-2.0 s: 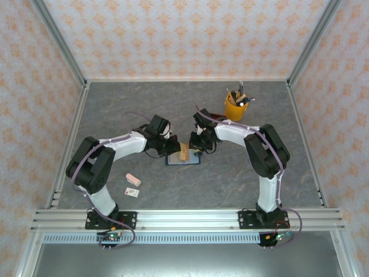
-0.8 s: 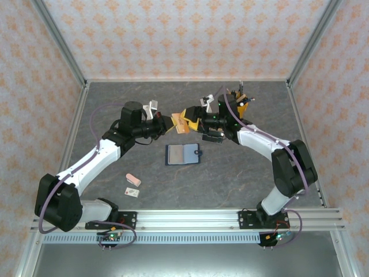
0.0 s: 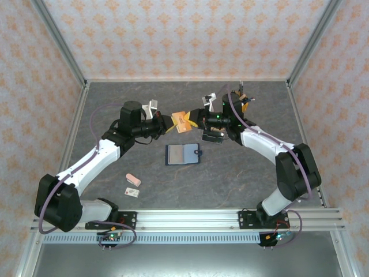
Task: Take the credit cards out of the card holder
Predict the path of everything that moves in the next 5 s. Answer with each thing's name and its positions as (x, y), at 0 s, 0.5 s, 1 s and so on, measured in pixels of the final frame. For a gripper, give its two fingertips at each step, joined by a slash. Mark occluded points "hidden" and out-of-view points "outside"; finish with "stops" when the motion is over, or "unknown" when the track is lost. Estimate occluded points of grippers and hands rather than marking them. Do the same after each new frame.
orange credit card: (182, 122) (192, 113) (213, 109) (217, 118) (216, 122) (215, 124) (214, 126) hidden (214, 126) stops
robot's left gripper: (177, 123)/(177, 123) (152, 129)/(166, 120) (125, 137)/(144, 128) (126, 142)/(145, 133) (128, 142)/(147, 133) (130, 142)/(148, 132) (133, 146)/(150, 136) (146, 148)/(164, 140) (161, 153)/(176, 146) (168, 152)/(176, 149) (169, 154)/(175, 152)
robot's right gripper: (184, 118)/(185, 119) (193, 110)/(193, 110) (217, 104)/(217, 104) (216, 114)/(216, 114) (214, 120)/(214, 119) (213, 122)/(214, 118) (212, 113)/(216, 110) (204, 133)/(210, 133) (198, 152)/(201, 153) (197, 157)/(200, 157) (195, 157)/(198, 158)

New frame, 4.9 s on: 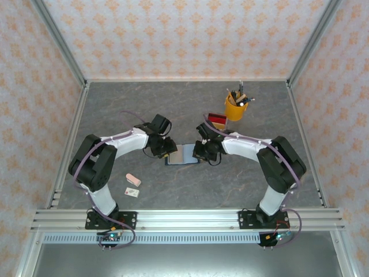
robot's left gripper: (169, 154)/(175, 152) (170, 154)/(174, 152) (170, 154)/(174, 152) (168, 152)/(173, 150) (162, 151)/(166, 149) (166, 150)/(171, 148) (169, 154)/(173, 152) (170, 154)/(173, 153) (172, 154)/(173, 154) (177, 154)/(181, 151) (184, 153)/(189, 151)
robot's right gripper: (196, 156)/(198, 157) (194, 157)/(194, 158) (194, 157)/(194, 157) (193, 150)/(198, 150) (181, 155)/(187, 155) (183, 157)/(188, 157) (184, 157)/(188, 157) (184, 157)/(187, 157) (185, 157)/(187, 157) (187, 155)/(191, 155) (195, 147)/(201, 149)

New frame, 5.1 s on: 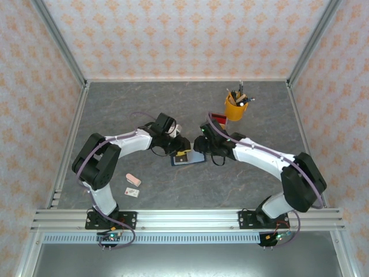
orange card with black stripe: hidden (194, 152) (194, 152) (194, 152) (194, 152) (194, 152) (193, 152) (193, 152) (193, 152) (190, 152) (180, 149)
robot's left gripper: (186, 152)/(191, 150) (190, 151)/(196, 148) (180, 146)/(183, 144) (187, 152)/(189, 151) (187, 152)/(189, 150) (185, 153)/(188, 151) (187, 152)/(190, 151) (187, 152)/(190, 150) (187, 152)/(189, 151) (187, 152)/(187, 151) (177, 149)/(178, 149)

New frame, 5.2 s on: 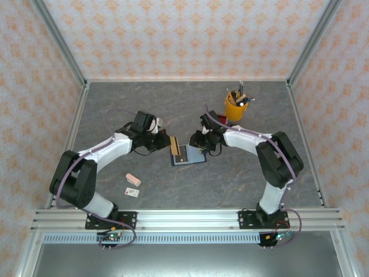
orange card with black stripe: (175, 146) (179, 136) (182, 129) (188, 126) (198, 123) (208, 120) (217, 118) (216, 124) (215, 125) (215, 125) hidden
robot's left gripper: (171, 144)/(171, 144) (175, 134)/(175, 134) (177, 128)/(177, 128) (168, 132)/(170, 131) (127, 142)/(146, 136) (120, 143)/(142, 138) (123, 144)/(144, 139) (126, 146)/(147, 141) (129, 146)/(149, 141) (134, 147)/(153, 140) (139, 150)/(157, 141)
robot's right gripper: (192, 145)/(198, 147) (182, 129)/(190, 134) (182, 124)/(186, 128) (187, 126)/(187, 126) (207, 111)/(207, 111) (219, 108)/(219, 108) (215, 116)/(215, 116) (214, 121)/(214, 121) (213, 122)/(215, 118) (214, 114)/(218, 112) (195, 139)/(201, 140)

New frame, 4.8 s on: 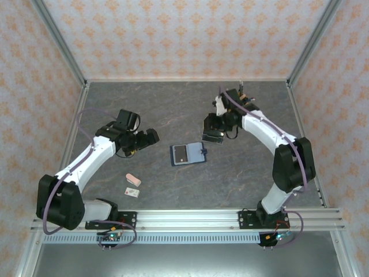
robot's left gripper: (137, 149)/(156, 140) (142, 151)/(159, 141) (143, 152)/(159, 141) (147, 153)/(163, 143) (166, 157)/(173, 153) (172, 154)/(175, 152) stops
robot's right gripper: (205, 127)/(211, 127) (185, 145)/(190, 146) (184, 152)/(188, 153) (184, 154)/(186, 155) (184, 154)/(186, 155) (184, 154)/(186, 155) (184, 154)/(186, 155) (184, 154)/(187, 155) (185, 155)/(187, 155) (186, 155)/(186, 155) (190, 154)/(190, 154)

